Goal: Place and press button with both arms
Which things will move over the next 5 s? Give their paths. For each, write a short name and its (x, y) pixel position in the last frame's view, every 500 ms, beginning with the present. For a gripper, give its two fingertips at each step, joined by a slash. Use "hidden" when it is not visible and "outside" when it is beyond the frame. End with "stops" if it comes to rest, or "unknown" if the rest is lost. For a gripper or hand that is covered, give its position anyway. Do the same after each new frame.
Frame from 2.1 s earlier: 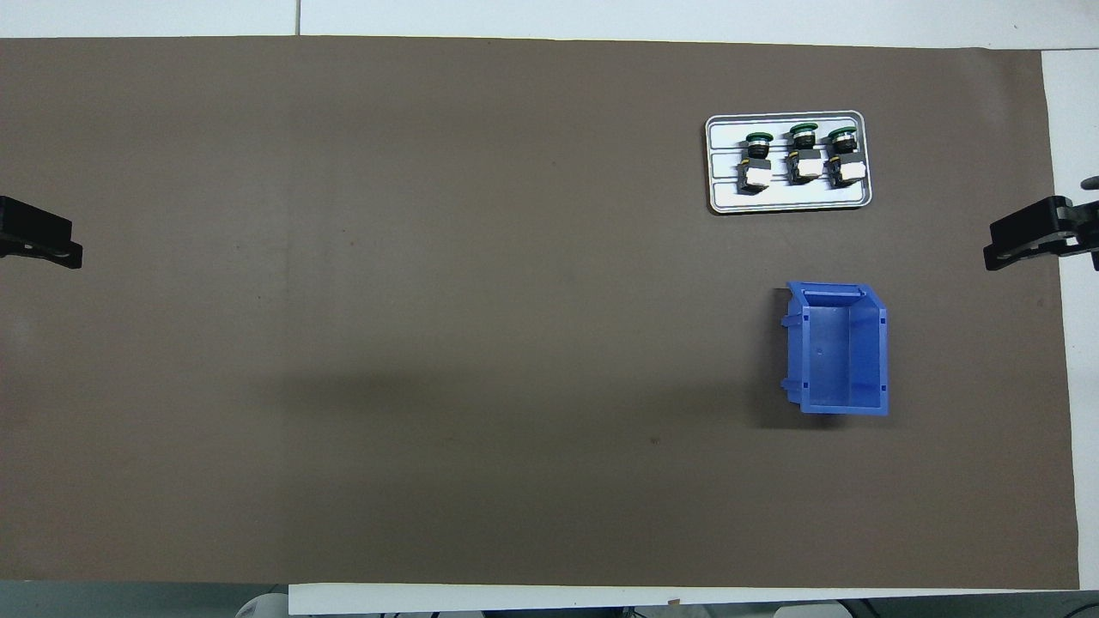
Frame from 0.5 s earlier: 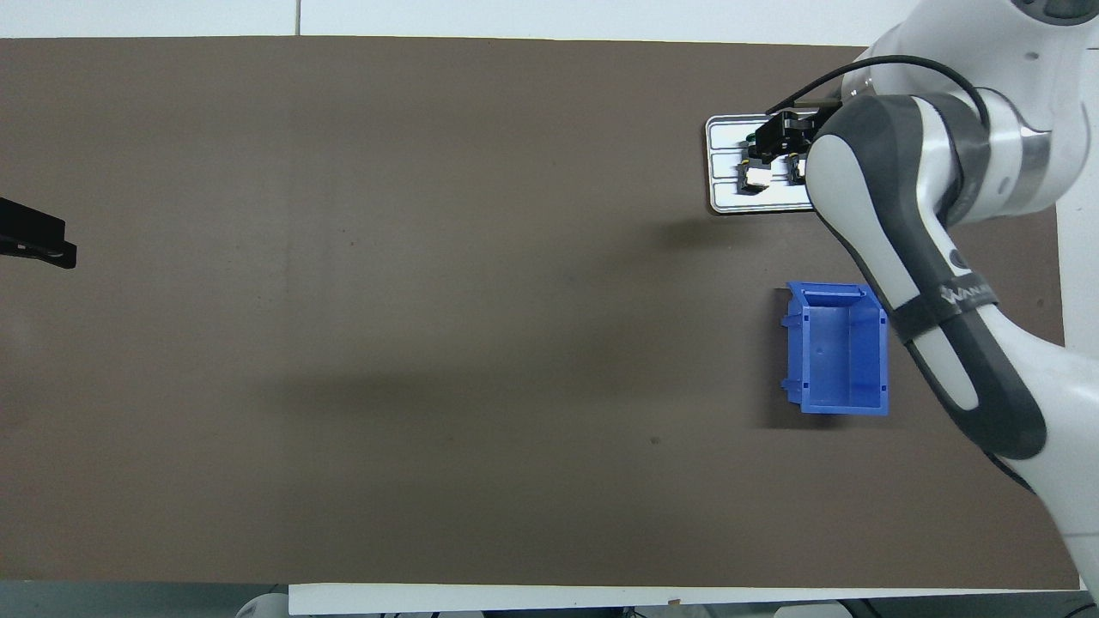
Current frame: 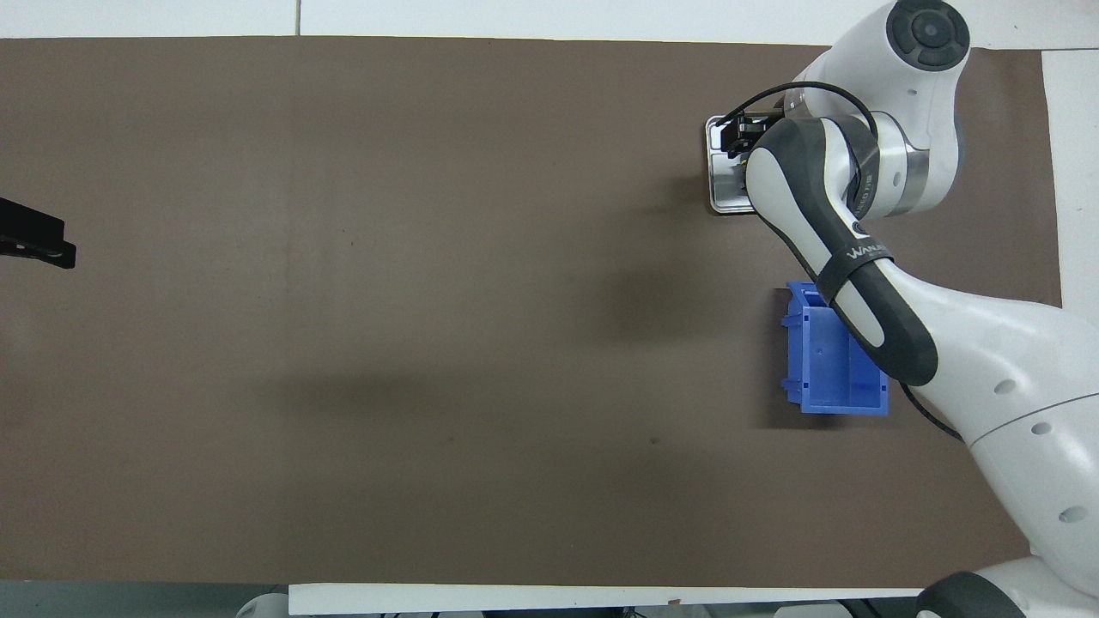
robot's right gripper: (789, 152)/(733, 152) (782, 163)/(730, 164) (774, 174)/(736, 175) (775, 170)/(749, 171) (682, 200)/(654, 194) (563, 269)/(539, 253) (518, 305)/(509, 279) (511, 324)/(509, 298) (516, 332)/(513, 306) (508, 346)/(500, 288) (637, 270)/(607, 204)

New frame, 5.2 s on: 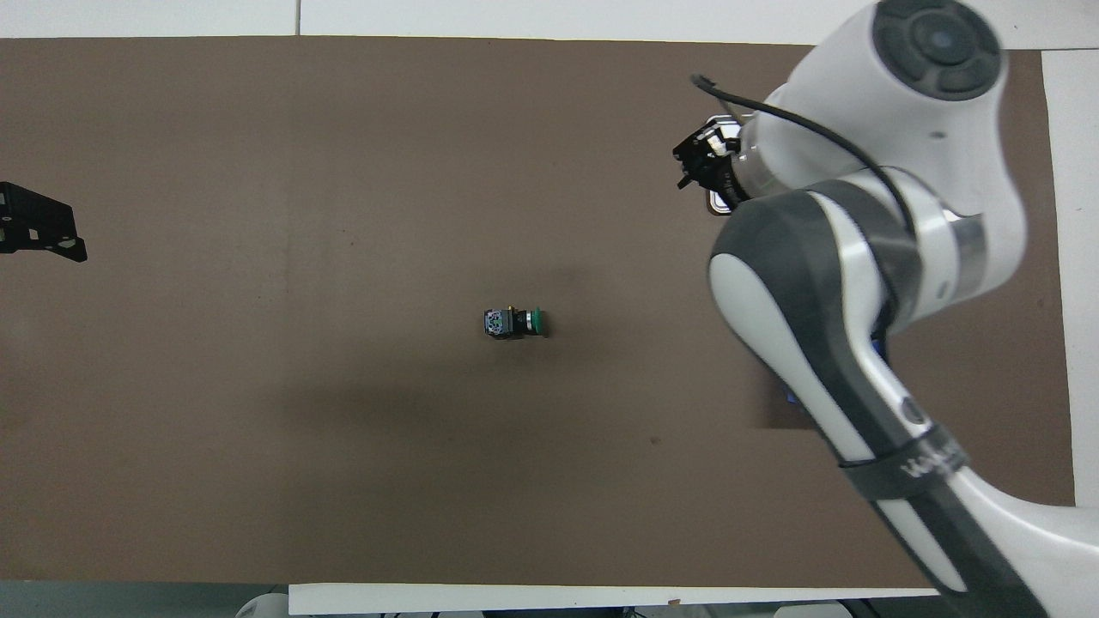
green push button: (513, 321) (513, 321) (513, 321) hidden hidden hidden hidden hidden (490, 285) (458, 284) (442, 282)
robot's left gripper: (76, 251)/outside (209, 253)/(134, 313) (369, 250)/(335, 320) (475, 274)/(465, 340) (521, 296)/(518, 357) (522, 296)/(521, 354) (523, 311)/(522, 340) (522, 310)/(522, 330) (484, 266)/(485, 289) (456, 274)/(455, 296) (441, 269)/(439, 292)
robot's right gripper: (744, 248)/(695, 186) (1019, 252)/(928, 215) outside/(1003, 238) outside/(1001, 253) stops

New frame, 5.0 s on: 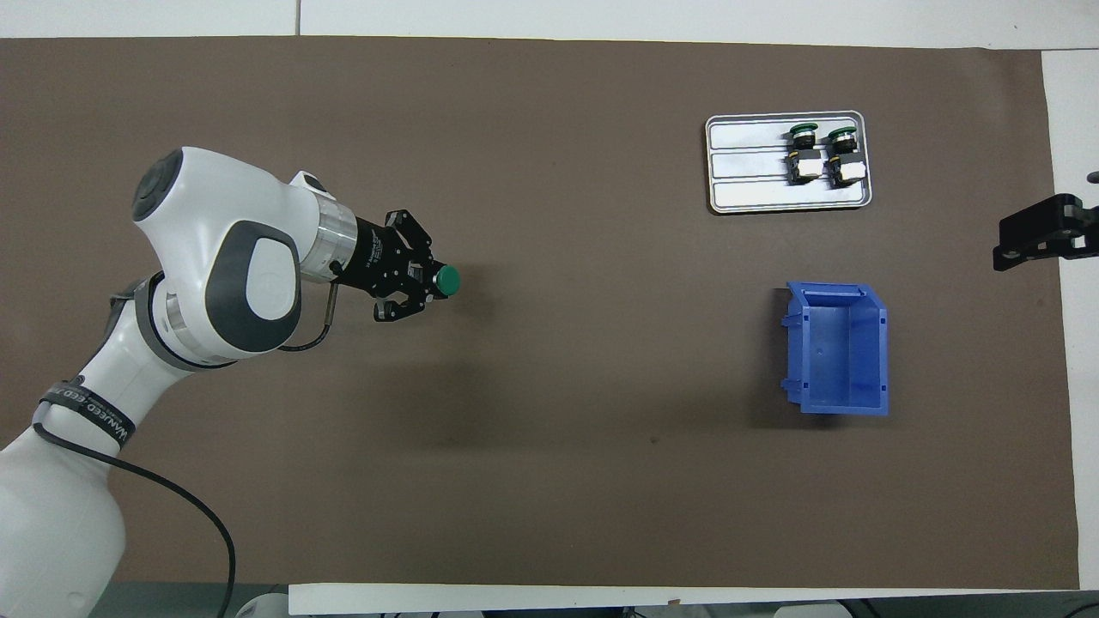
green push button: (441, 282) (423, 288) (406, 293) (409, 293) (415, 289) (414, 288) (410, 289) (407, 292) stops
robot's left gripper: (441, 269)/(438, 292) (418, 269)/(417, 293) (403, 278)/(403, 301) (408, 280)/(410, 303) (419, 276)/(421, 298) (415, 273)/(417, 295) (413, 280)/(416, 302) stops

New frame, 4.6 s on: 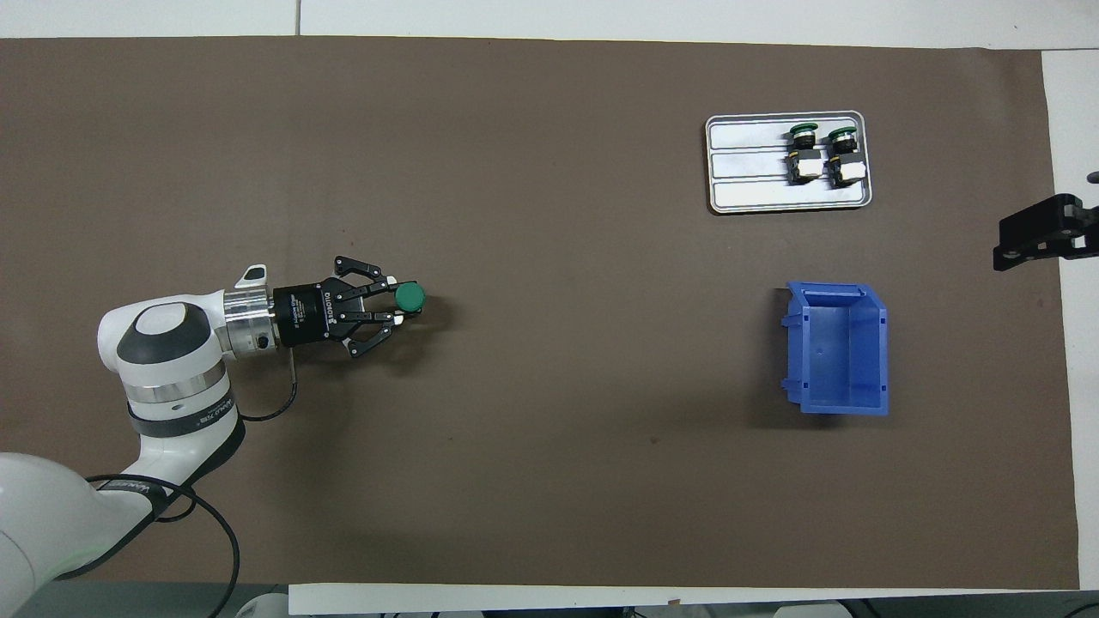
robot's left gripper: (412, 284)/(416, 305) (412, 286)/(416, 307) (414, 287)/(418, 308) (413, 286)/(417, 307) (412, 284)/(417, 310) (396, 265)/(409, 326) (389, 257)/(403, 319) (365, 252)/(371, 320) (337, 236)/(321, 304) (340, 241)/(292, 290) (352, 263)/(330, 275)

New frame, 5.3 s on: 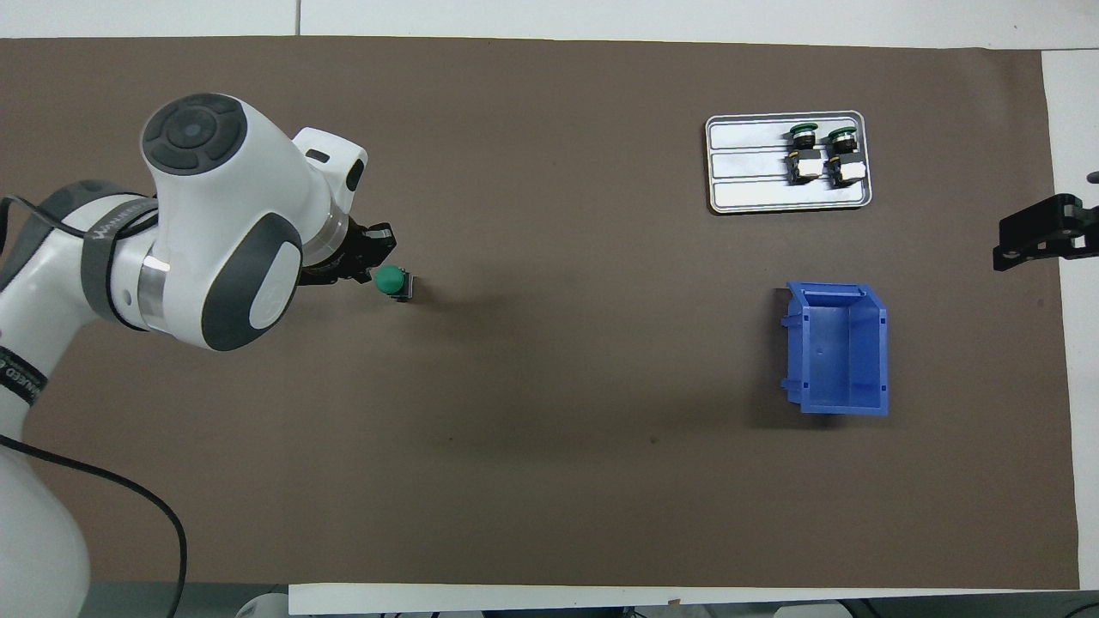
robot's left gripper: (365, 272)/(362, 274) (377, 272)/(377, 272) (380, 270)/(379, 270) (380, 272)/(380, 273) (382, 275)/(382, 275) (385, 272)/(384, 273) (358, 250)/(338, 260) (275, 234)/(225, 260) (149, 254)/(74, 276) (86, 260)/outside (74, 261)/outside
robot's right gripper: outside/(1005, 260) outside/(1005, 260) outside/(1005, 260) outside/(1005, 260) outside/(1005, 260) outside/(1005, 260) outside/(1005, 260) outside/(1005, 260) outside/(1005, 260) outside/(1005, 260) (1066, 266)/(964, 259)

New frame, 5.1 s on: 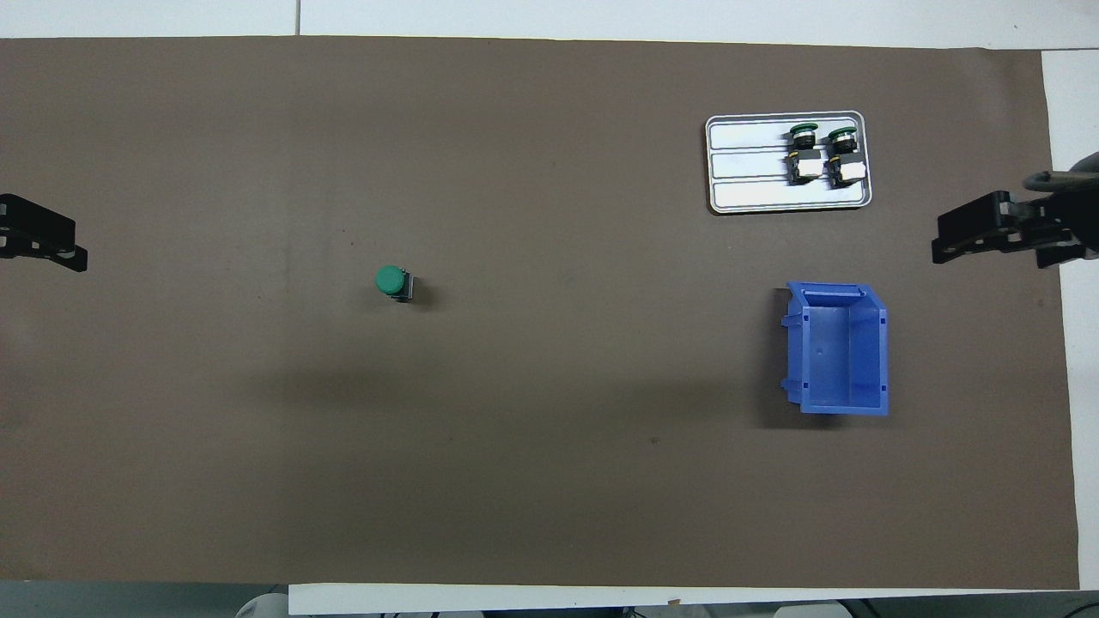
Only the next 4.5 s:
green push button: (395, 283) (395, 283) (395, 283) hidden hidden hidden hidden hidden (728, 263) (845, 301)
robot's right gripper: (1036, 257)/(937, 252) (705, 249)/(615, 240) (478, 271)/(408, 255) (436, 282)/(369, 271) (421, 281)/(357, 274) (416, 285)/(365, 282) (407, 286)/(382, 286) (477, 234)/(452, 236) (724, 266)/(698, 271) (859, 314)/(833, 317)

